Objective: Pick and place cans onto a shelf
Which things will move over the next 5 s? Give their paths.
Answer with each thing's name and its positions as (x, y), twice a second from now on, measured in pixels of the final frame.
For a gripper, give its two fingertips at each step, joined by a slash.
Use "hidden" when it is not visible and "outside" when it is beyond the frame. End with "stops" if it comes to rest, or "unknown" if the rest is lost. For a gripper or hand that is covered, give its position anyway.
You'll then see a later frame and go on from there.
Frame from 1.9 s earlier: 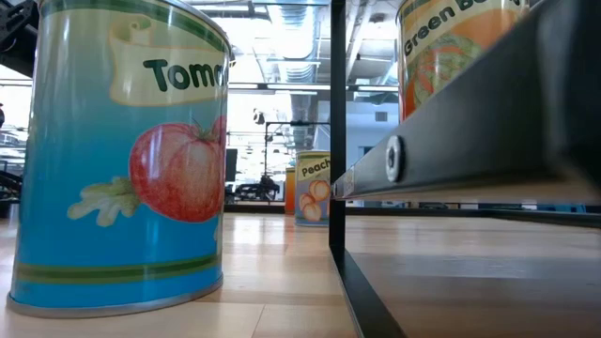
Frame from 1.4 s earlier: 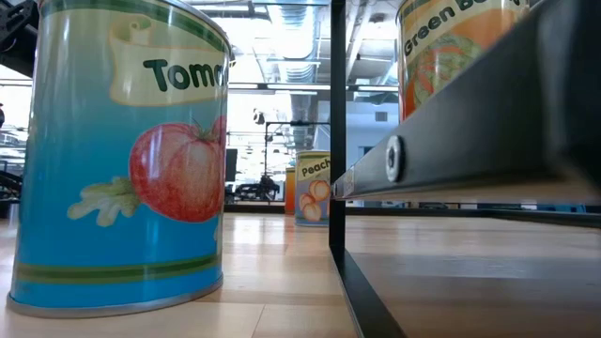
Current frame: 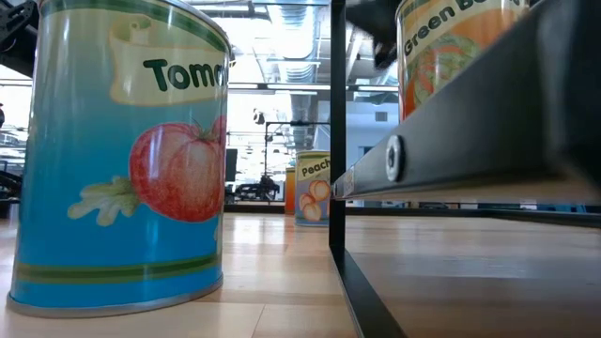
blue tomato can: (122, 155) (122, 155) (122, 155) (122, 155) (122, 155) (122, 155) (135, 154) (160, 155) (162, 136) (177, 79) (191, 21)
left gripper: (225, 60)/(235, 63) (222, 67)/(230, 71) (227, 86)/(228, 92) (248, 109)/(235, 114) (231, 108)/(222, 117) (168, 71)/(194, 87) (124, 56)/(186, 61) (110, 66)/(193, 52) (117, 71)/(193, 54) outside outside
right gripper: (342, 11)/(377, 66) (297, 56)/(343, 86) (297, 51)/(338, 72) (309, 58)/(347, 83) (320, 73)/(364, 92) (325, 75)/(370, 88) outside outside outside outside outside

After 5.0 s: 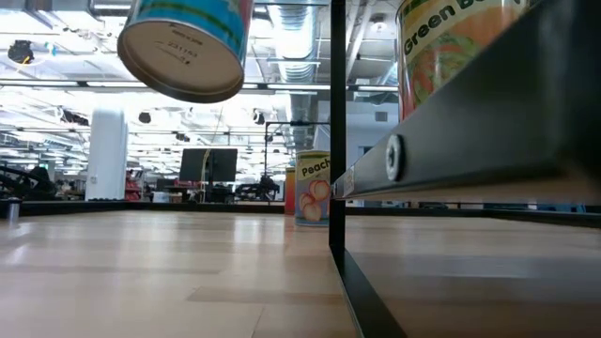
blue tomato can: (191, 21) (212, 14) (188, 9) (195, 14) (237, 4) hidden hidden hidden hidden hidden hidden

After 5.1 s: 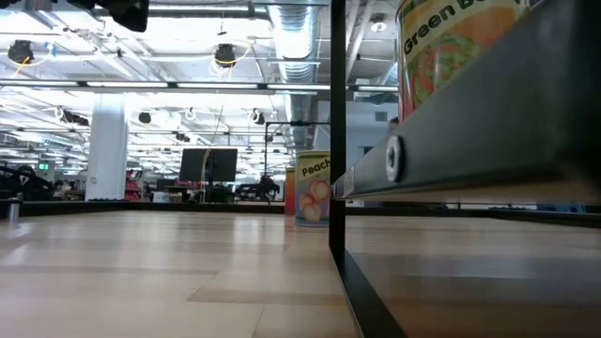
red and orange corn can: (300, 191) (300, 191) (300, 191) (300, 191) (300, 191) (300, 191) (294, 186) (276, 175) (259, 163) (244, 139) (259, 163)
left gripper: outside (168, 6)/(152, 46) (166, 9)/(150, 51) (215, 59)/(175, 80) (259, 125)/(220, 128) (293, 164)/(268, 160) (293, 167)/(281, 163) (274, 152)/(271, 150) (255, 137)/(261, 137) (227, 96)/(235, 92) (242, 119)/(245, 114)
right gripper: outside outside outside (312, 21)/(355, 49) (317, 36)/(357, 74) (325, 36)/(363, 75) (327, 30)/(363, 69) (322, 22)/(362, 60) (316, 15)/(362, 51) (341, 4)/(364, 33) (291, 55)/(328, 55)

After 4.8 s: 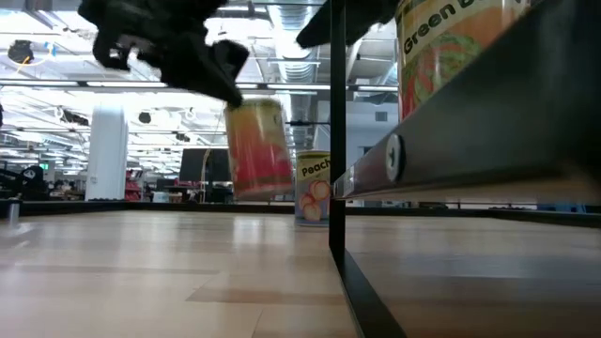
red and orange corn can: (258, 149) (259, 183) (254, 184) (254, 184) (249, 184) (255, 185) (260, 166) (257, 112) hidden hidden hidden
left gripper: (239, 104)/(240, 100) (248, 141)/(252, 136) (214, 73)/(200, 83) (175, 54)/(158, 94) (173, 59)/(157, 95) (175, 62)/(157, 95) (176, 65)/(156, 96) (177, 66)/(156, 97) stops
right gripper: (297, 42)/(342, 47) (282, 75)/(306, 68) (275, 87)/(289, 85) (261, 123)/(276, 120) (262, 144)/(274, 140) (260, 148)/(269, 144) (257, 125)/(266, 123) (253, 63)/(262, 61) outside outside outside

